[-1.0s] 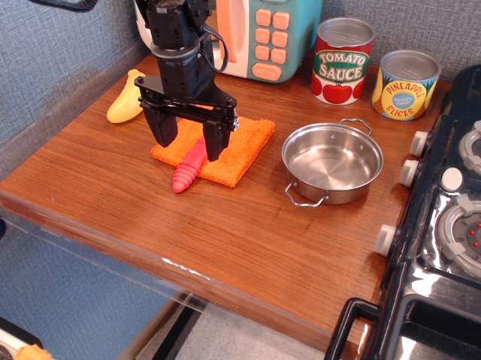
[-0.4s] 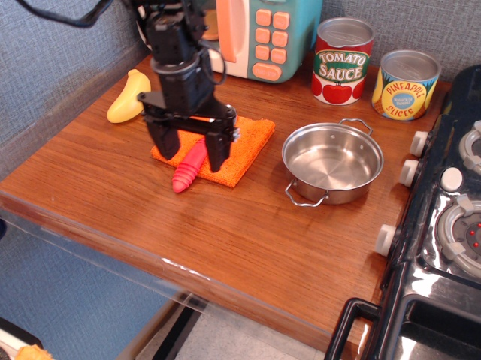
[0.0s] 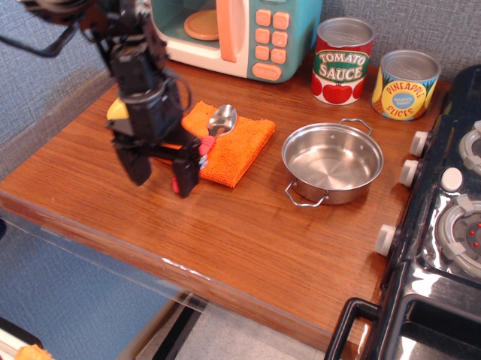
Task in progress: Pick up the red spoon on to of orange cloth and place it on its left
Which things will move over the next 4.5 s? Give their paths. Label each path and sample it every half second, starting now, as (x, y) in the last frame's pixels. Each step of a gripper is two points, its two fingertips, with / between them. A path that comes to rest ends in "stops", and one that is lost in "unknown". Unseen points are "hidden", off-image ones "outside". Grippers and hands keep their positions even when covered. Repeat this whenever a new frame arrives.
red-handled metal spoon: (204, 147) (204, 147) (204, 147) (204, 147) (203, 146) (199, 130) (195, 106) (150, 132) (104, 158) (101, 150)
black robot gripper: (139, 183)/(185, 196) (127, 199)/(170, 213) (141, 188)/(184, 204) (150, 185)/(193, 199) (159, 183)/(192, 194) (162, 169)/(187, 176) (156, 147)/(182, 151) (106, 171)/(130, 177) (57, 194)/(79, 202) (56, 187)/(78, 194)

